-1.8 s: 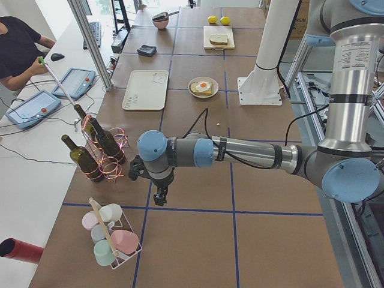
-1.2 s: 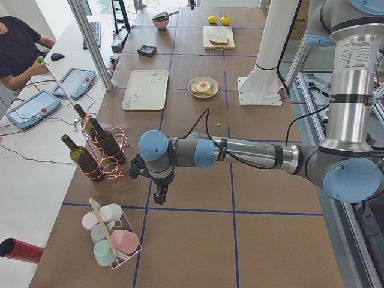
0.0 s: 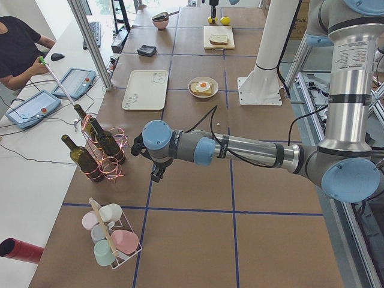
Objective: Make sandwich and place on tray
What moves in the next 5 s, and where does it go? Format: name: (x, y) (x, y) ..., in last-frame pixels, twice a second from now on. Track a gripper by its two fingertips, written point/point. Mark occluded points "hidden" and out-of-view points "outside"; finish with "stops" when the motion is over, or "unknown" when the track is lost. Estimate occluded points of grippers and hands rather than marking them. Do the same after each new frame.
plain bread slice: (219, 40) (219, 40) (219, 40) (219, 40) (219, 40) (219, 40) (219, 40) (219, 40) (216, 43) (209, 48) (202, 53)
robot's right gripper: (215, 26)/(214, 23) (216, 33)/(215, 30) (218, 39)/(217, 36) (218, 40)/(218, 38) (218, 40)/(218, 38) (219, 40)/(218, 39) (219, 40)/(219, 39) (219, 40)/(219, 40) (217, 38)/(217, 38) (212, 40)/(212, 40) (202, 48)/(202, 48)

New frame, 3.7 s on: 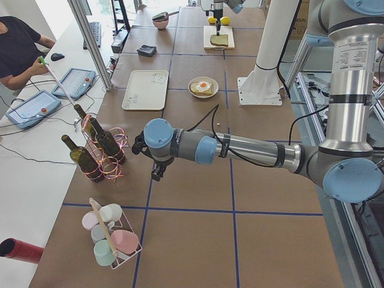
plain bread slice: (220, 40) (213, 45) (206, 51) (199, 56) (200, 74) (201, 79) (202, 82) stops
robot's left gripper: (161, 176)/(171, 157) (161, 175)/(171, 157) (159, 172)/(169, 154) (158, 171)/(168, 153) (159, 171)/(168, 153) (159, 171)/(169, 153) (159, 172)/(169, 154) (159, 173)/(169, 154) (159, 172)/(169, 154) (162, 163)/(171, 145) (181, 131)/(186, 115)
robot's right gripper: (219, 39)/(219, 39) (215, 39)/(215, 39) (208, 42)/(208, 42) (200, 54)/(200, 54) (200, 71)/(200, 71) (201, 78)/(201, 78) (202, 80)/(202, 80) (201, 81)/(201, 81) (201, 81)/(201, 81) (200, 79)/(201, 78) (202, 64)/(204, 63)

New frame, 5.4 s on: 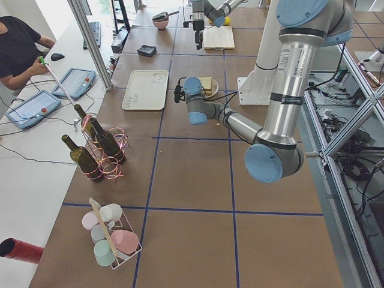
plain bread slice: (202, 84) hidden hidden hidden hidden hidden hidden hidden (149, 77) (147, 80) (143, 84)
round white plate: (203, 88) (203, 88) (203, 88) (203, 88) (203, 88) (203, 88) (201, 86) (183, 83) (158, 80) (149, 82) (145, 86)
bread slice with fried egg: (202, 88) (202, 88) (202, 88) (202, 88) (202, 88) (202, 88) (201, 87) (183, 84) (157, 81) (148, 83) (144, 87)
robot's left gripper: (196, 110)/(198, 96) (201, 102)/(200, 93) (206, 101)/(205, 97) (207, 100)/(206, 95) (204, 99)/(204, 96) (205, 100)/(205, 98) (205, 97)/(205, 96) (197, 86)/(196, 85) (170, 84)/(169, 84) (157, 92)/(156, 91) (156, 94)/(156, 93)
robot's right gripper: (200, 53)/(202, 52) (198, 45)/(200, 44) (198, 44)/(200, 43) (199, 45)/(200, 43) (199, 45)/(200, 43) (199, 45)/(201, 43) (199, 44)/(201, 43) (200, 44)/(202, 42) (202, 43)/(204, 41) stops

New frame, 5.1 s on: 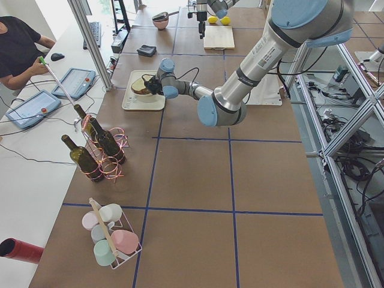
robot's left gripper: (156, 94)/(155, 93) (157, 96)/(154, 92) (161, 106)/(159, 101) (159, 138)/(160, 132) (148, 174)/(152, 167) (158, 186)/(162, 178) (165, 194)/(172, 179) (169, 198)/(177, 178) (166, 196)/(175, 176) (171, 199)/(177, 178) (172, 199)/(175, 178)
robot's right gripper: (203, 42)/(205, 41) (203, 42)/(205, 41) (199, 37)/(201, 35) (195, 30)/(196, 28) (195, 24)/(194, 21) (194, 18)/(194, 15) (199, 9)/(198, 4) (202, 7)/(200, 2) stops

